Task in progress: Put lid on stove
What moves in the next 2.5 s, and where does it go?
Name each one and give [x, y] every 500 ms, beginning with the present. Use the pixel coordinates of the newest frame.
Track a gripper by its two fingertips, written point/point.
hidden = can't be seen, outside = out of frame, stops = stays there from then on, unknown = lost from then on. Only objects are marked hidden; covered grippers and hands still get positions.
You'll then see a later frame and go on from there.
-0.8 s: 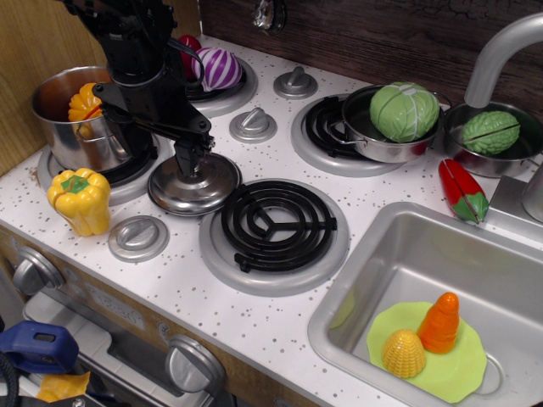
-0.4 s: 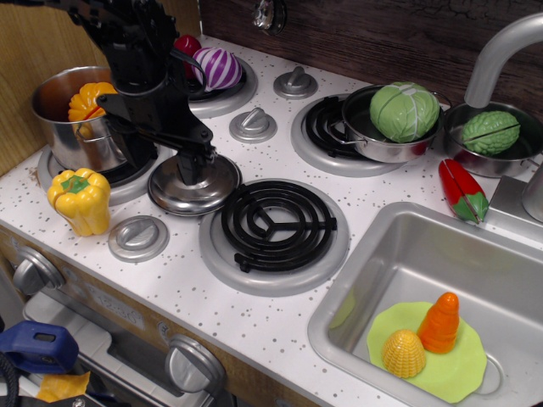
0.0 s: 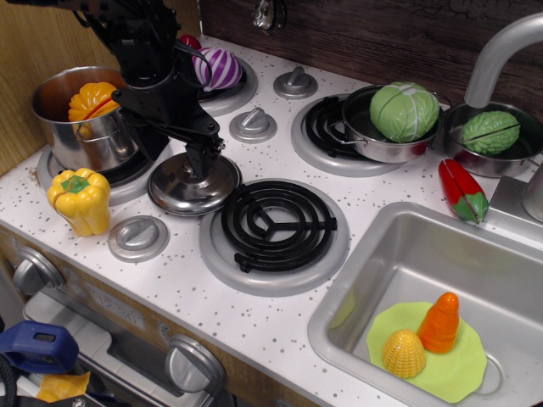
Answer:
round metal lid: [194, 184] [194, 184] [194, 181] [187, 183] [214, 196] [250, 210]
black robot gripper: [153, 161]/[202, 178] [156, 165]/[202, 180] [175, 167]/[201, 176] [176, 170]/[193, 176] [202, 183]/[222, 187] [237, 198]/[261, 199]

